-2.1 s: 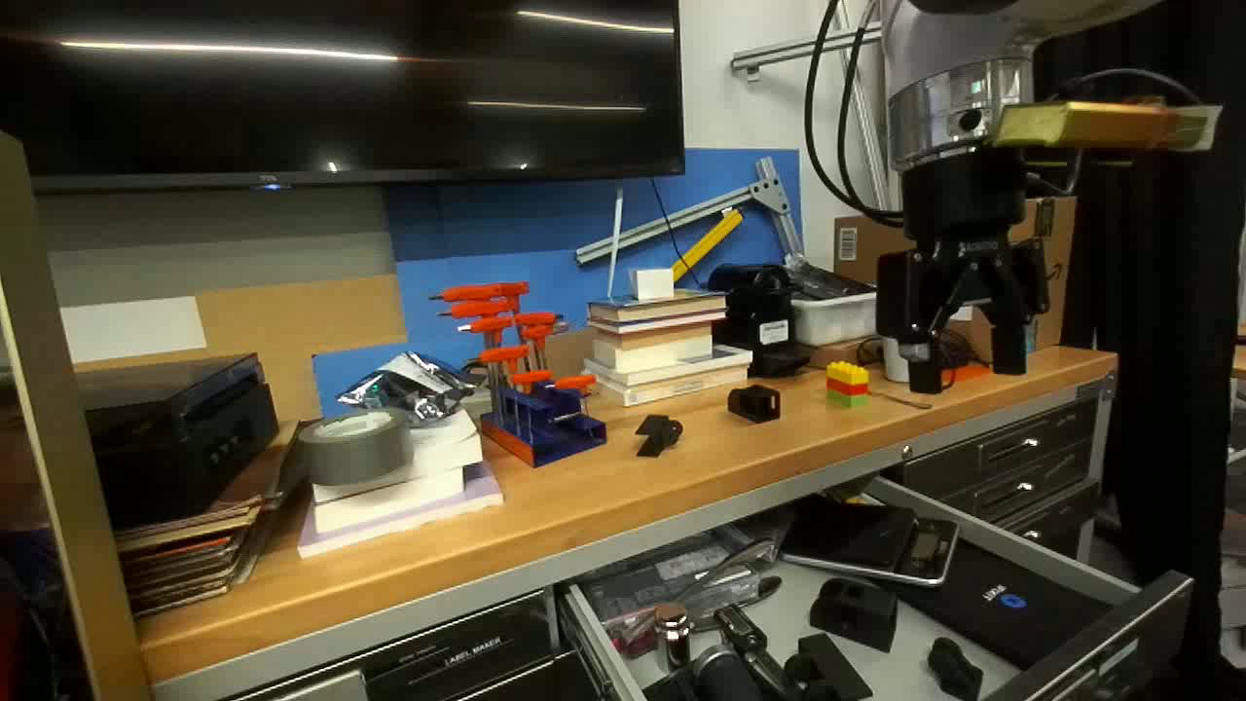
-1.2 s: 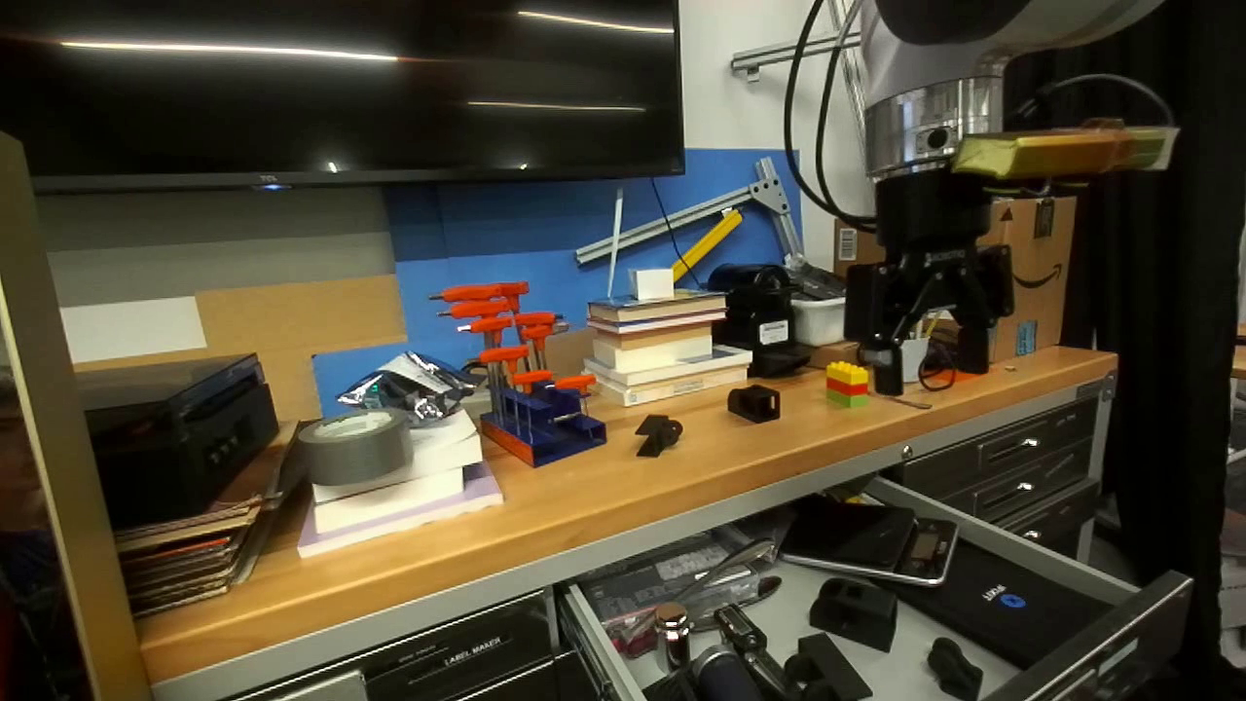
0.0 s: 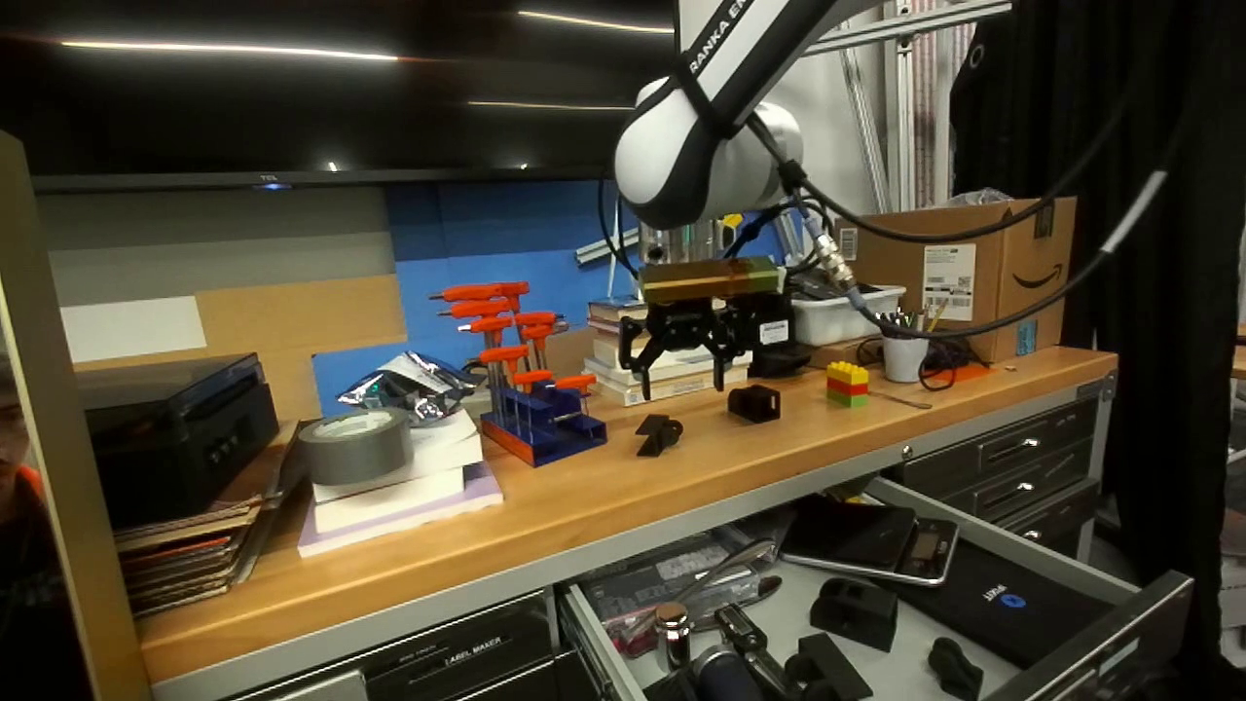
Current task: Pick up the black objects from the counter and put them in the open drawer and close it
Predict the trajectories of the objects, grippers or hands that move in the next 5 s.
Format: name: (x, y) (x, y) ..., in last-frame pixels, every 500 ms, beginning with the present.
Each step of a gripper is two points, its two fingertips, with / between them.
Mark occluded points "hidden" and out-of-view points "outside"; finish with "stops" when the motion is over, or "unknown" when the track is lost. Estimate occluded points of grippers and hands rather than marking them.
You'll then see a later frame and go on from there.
black angular plastic bracket: (658, 434) (658, 434) (657, 433) (652, 430) (654, 430) (655, 430) (656, 428) (658, 428) (690, 422) (753, 421) (790, 466)
gripper: (717, 388)/(651, 397) (675, 409)/(610, 411) (675, 423)/(613, 418) (667, 430)/(610, 423) (664, 408)/(609, 399) (677, 425)/(620, 419) (679, 445)/(626, 441) (664, 443)/(641, 442) (699, 435)/(676, 436) (770, 424)/(743, 429) (805, 477)/(773, 483)

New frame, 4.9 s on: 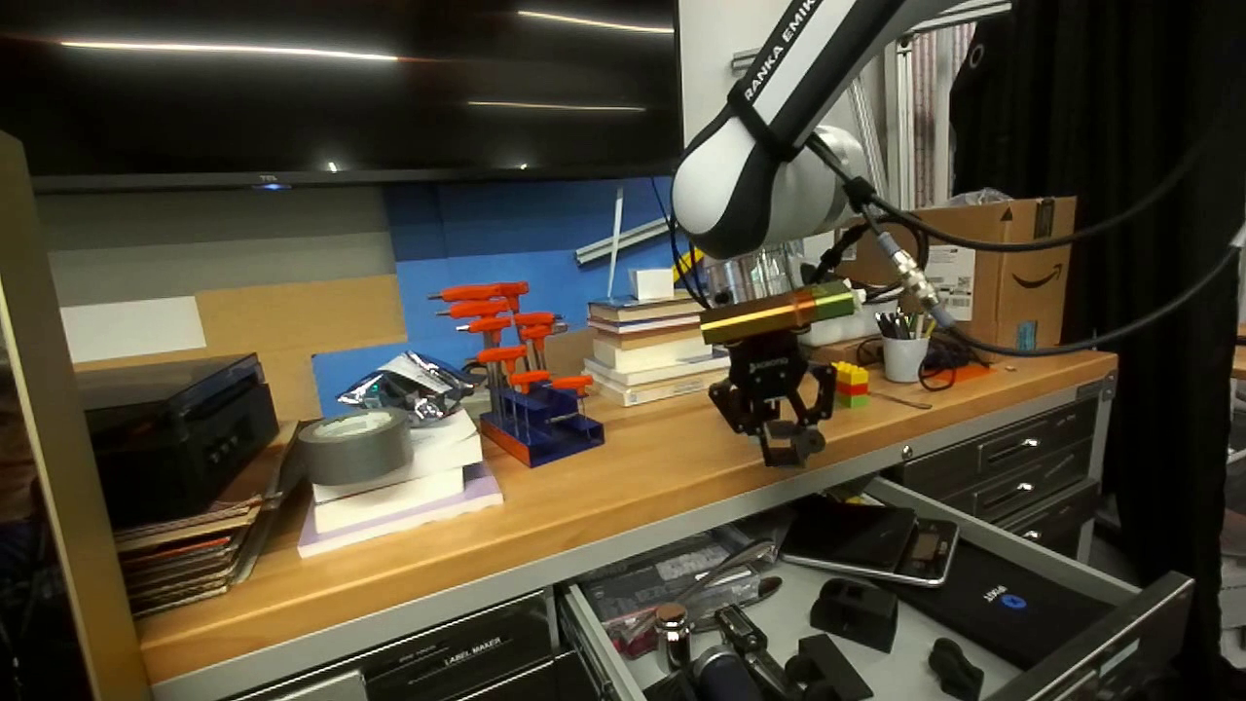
black angular plastic bracket: (790, 442) (789, 532) (775, 586) (762, 610) (779, 623) (784, 628) stops
gripper: (803, 455)/(772, 461) (808, 544)/(774, 549) (793, 600)/(759, 604) (781, 626)/(747, 628) (792, 623)/(736, 625) (785, 559)/(710, 560) (764, 426)/(693, 432) (762, 356)/(700, 368) (774, 366)/(724, 382) (776, 379)/(732, 396) (780, 394)/(738, 410)

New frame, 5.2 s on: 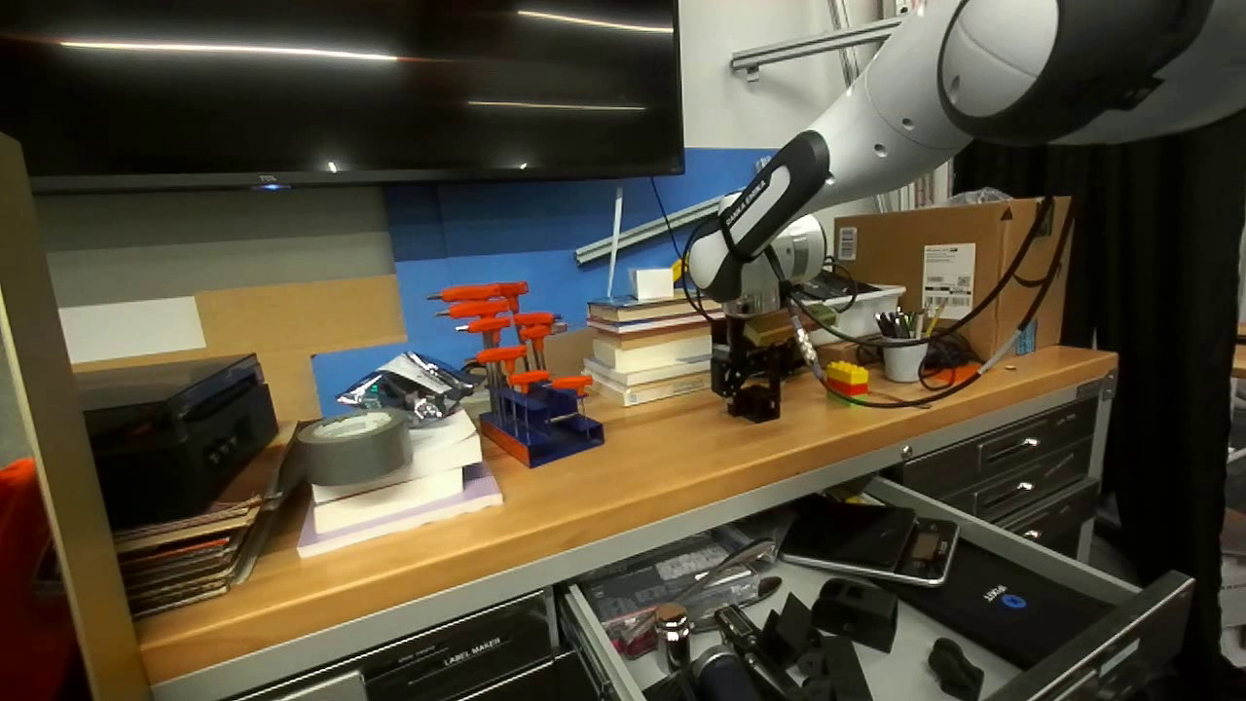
black hollow rectangular block: (753, 403) (758, 403) (764, 384) (785, 374) (816, 402) (868, 490) (909, 580) (937, 660) (915, 685) (875, 673) (848, 667)
gripper: (777, 401)/(737, 415) (768, 406)/(745, 413) (773, 394)/(748, 401) (798, 374)/(768, 380) (838, 403)/(798, 409) (900, 482)/(852, 485) (954, 570)/(899, 567) (979, 655)/(919, 643) (960, 698)/(901, 679) outside/(882, 687) (948, 697)/(849, 661)

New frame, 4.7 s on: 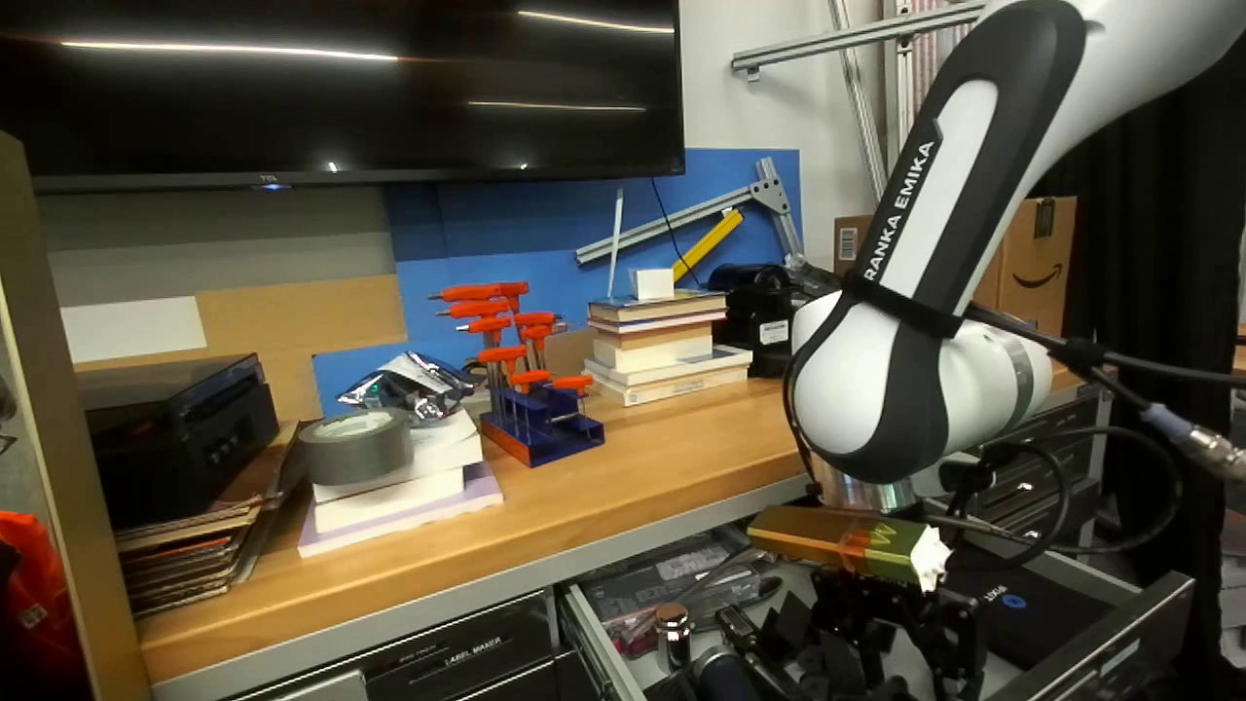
black angular plastic bracket: (785, 629) (790, 623) (790, 623) (790, 623) (790, 623) (790, 623) (789, 622) (777, 611) (764, 601) hidden hidden
black hollow rectangular block: (860, 668) (842, 666) (841, 666) (841, 666) (841, 666) (841, 666) (839, 664) (822, 652) (805, 640) hidden hidden
grey metal drawer with black front: (876, 611) (876, 611) (876, 611) (876, 611) (876, 611) (876, 611) (874, 611) (860, 608) (847, 604) (822, 598) (792, 590)
gripper: outside/(878, 687) (937, 678)/(839, 647) (959, 628)/(860, 607) (1033, 659)/(920, 631) (1049, 699)/(928, 661) outside/(897, 663) outside/(913, 681) outside outside/(864, 681) (833, 654)/(762, 609) (765, 609)/(699, 577)

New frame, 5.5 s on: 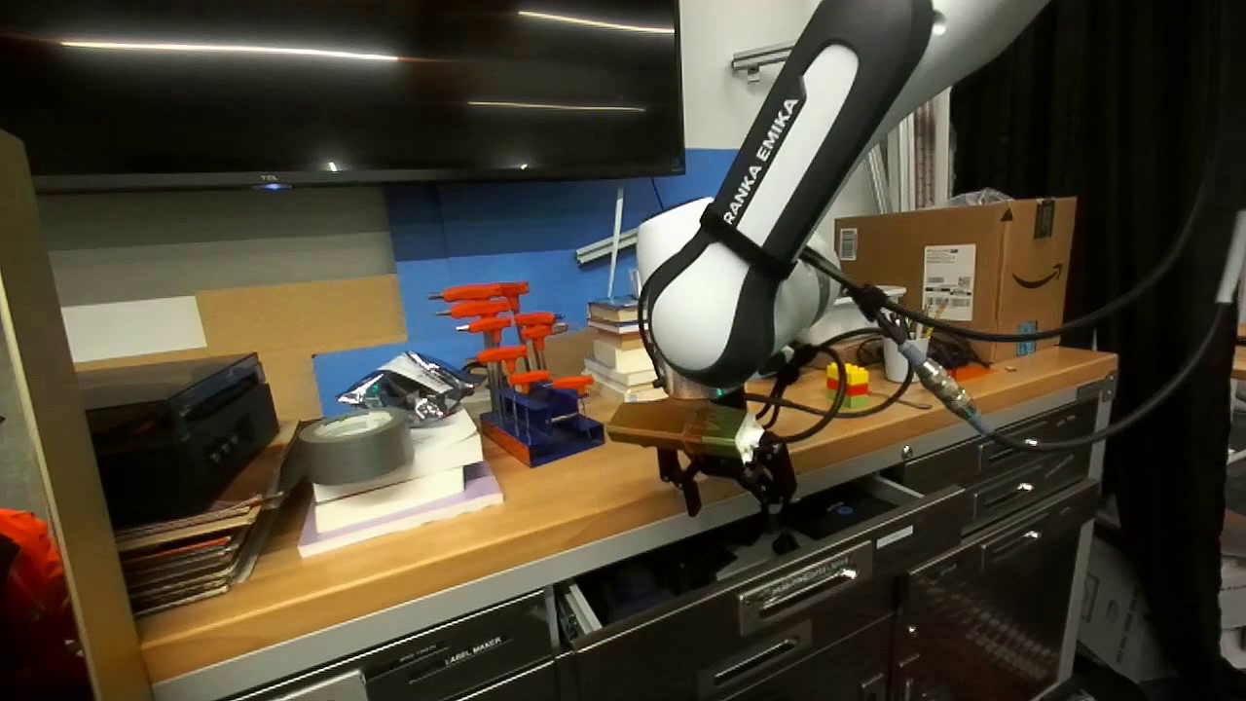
grey metal drawer with black front: (761, 582) (761, 582) (761, 582) (761, 582) (758, 581) (735, 573) (724, 565) stops
gripper: (767, 527)/(697, 513) (840, 504)/(762, 510) (915, 558)/(831, 569) (947, 674)/(857, 665) outside/(787, 686) (789, 683)/(730, 640) (753, 678)/(700, 632) (790, 628)/(719, 607) (885, 499)/(794, 513) (907, 387)/(815, 408) (969, 281)/(892, 300)

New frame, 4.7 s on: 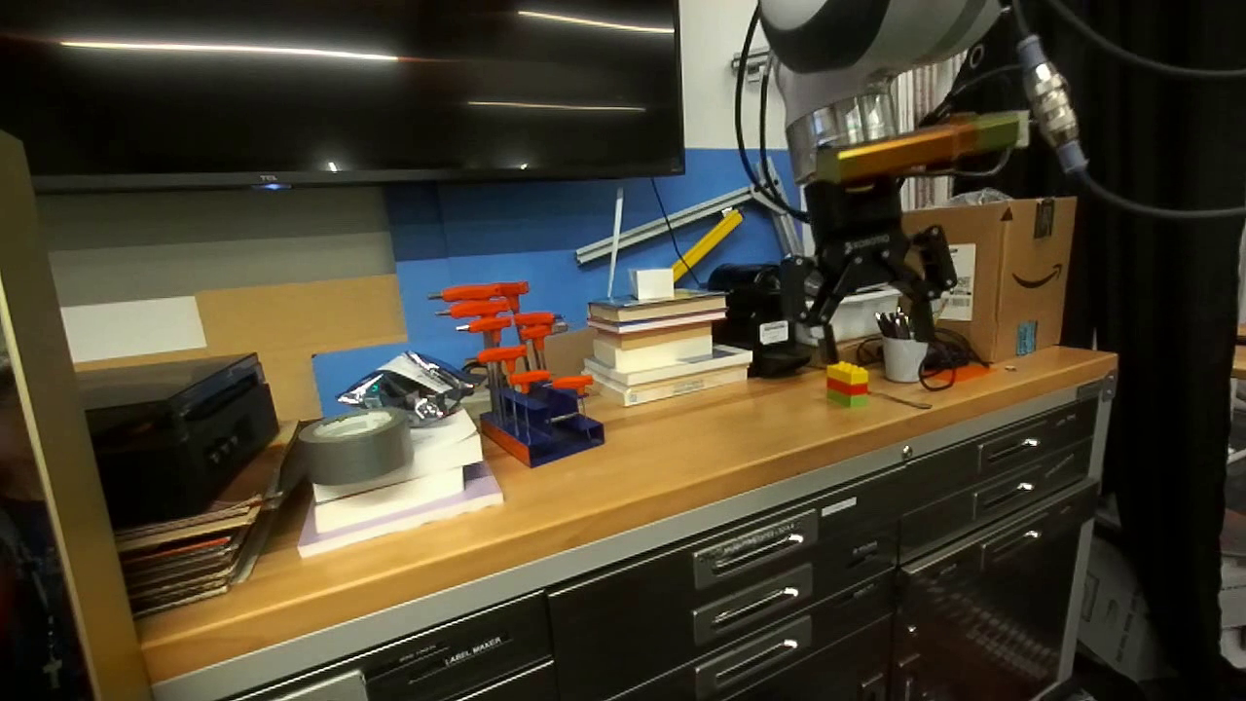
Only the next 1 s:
gripper: (925, 339)/(838, 361) (1013, 240)/(946, 253) (1046, 212)/(990, 220)

